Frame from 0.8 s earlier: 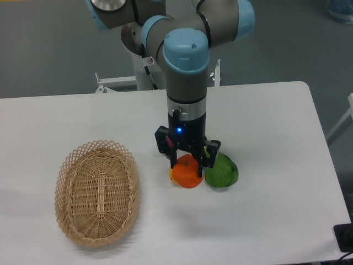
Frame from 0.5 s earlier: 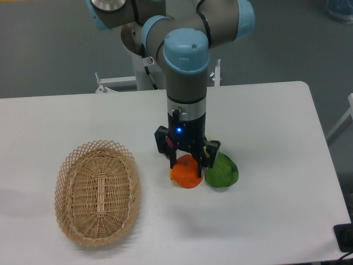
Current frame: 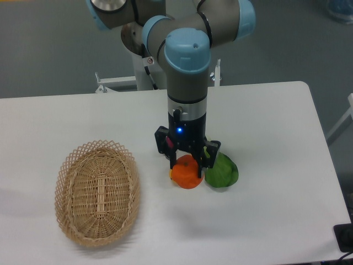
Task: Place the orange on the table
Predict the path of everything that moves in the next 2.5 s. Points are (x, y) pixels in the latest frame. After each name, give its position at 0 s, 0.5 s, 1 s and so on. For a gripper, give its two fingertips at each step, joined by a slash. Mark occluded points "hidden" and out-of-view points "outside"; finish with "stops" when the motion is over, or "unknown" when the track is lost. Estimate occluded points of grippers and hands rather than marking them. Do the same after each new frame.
orange: (187, 172) (189, 182) (186, 194) (183, 207) (183, 214) (184, 215)
gripper: (198, 175)/(174, 168) (200, 184)/(176, 177) (206, 210)/(184, 203) (193, 213)/(172, 207) (194, 213)/(169, 206) (200, 212)/(169, 204)

